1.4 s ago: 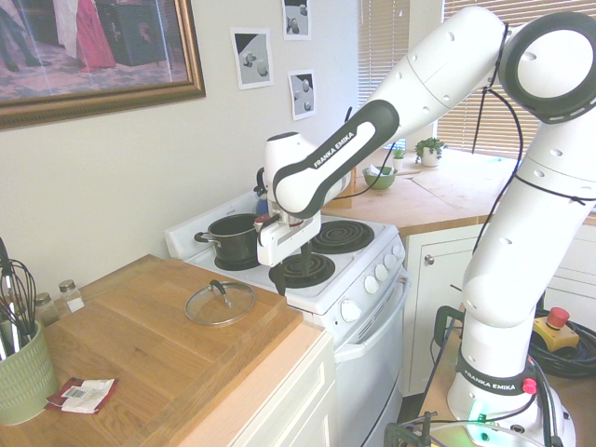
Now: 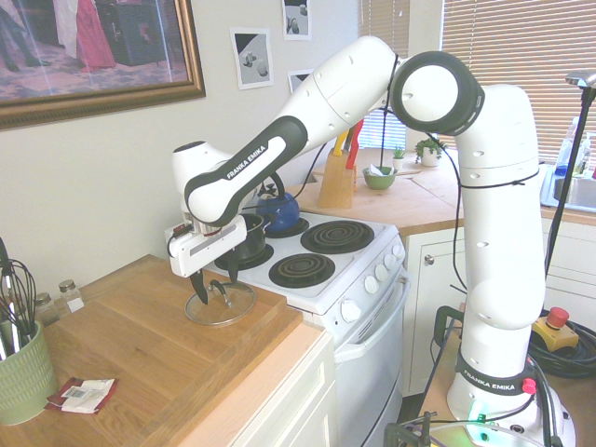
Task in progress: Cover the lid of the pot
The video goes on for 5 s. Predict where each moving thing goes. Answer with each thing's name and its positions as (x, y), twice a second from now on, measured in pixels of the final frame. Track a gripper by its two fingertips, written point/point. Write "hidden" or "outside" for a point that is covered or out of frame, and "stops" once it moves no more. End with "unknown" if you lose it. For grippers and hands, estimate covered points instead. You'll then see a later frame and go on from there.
glass pot lid: (221, 303) (221, 303) (221, 303) (221, 303) (223, 284) (227, 248) (231, 217) (234, 218) (236, 220) stops
robot gripper: (206, 304)/(234, 282) (208, 301)/(233, 283) (210, 298)/(230, 284) (213, 295)/(224, 287) (216, 275)/(224, 270) (220, 238)/(228, 235) (224, 207)/(232, 205) (228, 208)/(234, 206) (231, 211)/(237, 209) stops

